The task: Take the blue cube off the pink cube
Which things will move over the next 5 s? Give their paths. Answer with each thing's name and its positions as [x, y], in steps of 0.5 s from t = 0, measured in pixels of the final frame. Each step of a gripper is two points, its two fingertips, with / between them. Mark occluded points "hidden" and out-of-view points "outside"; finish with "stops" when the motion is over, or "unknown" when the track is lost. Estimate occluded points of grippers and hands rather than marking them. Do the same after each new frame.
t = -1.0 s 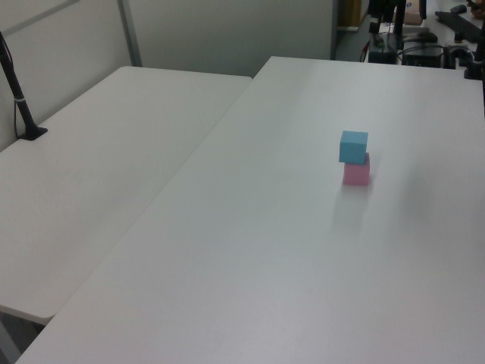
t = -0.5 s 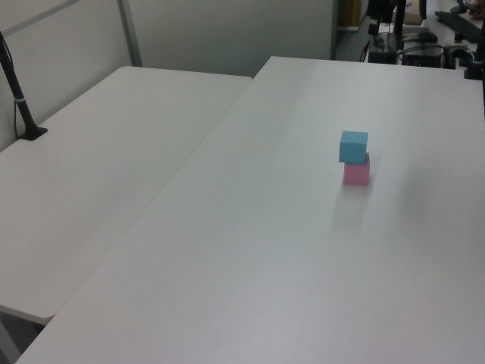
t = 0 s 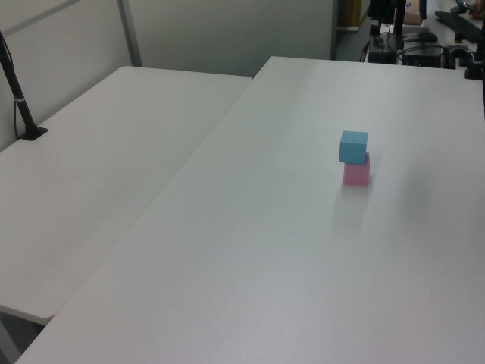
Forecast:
blue cube: [353, 147] [353, 147] [353, 147] [353, 147] [353, 147] [353, 147] [349, 144] [325, 150] [315, 184] [313, 191] [313, 191]
gripper: [388, 25]/[375, 36] [388, 25]/[376, 37] [383, 50]/[383, 62] [374, 95]/[373, 110] [361, 125]/[357, 142] [360, 131]/[356, 148] [353, 135]/[350, 147] [329, 139]/[326, 151] [317, 175]/[313, 189] [316, 167]/[307, 188] [336, 92]/[322, 109]

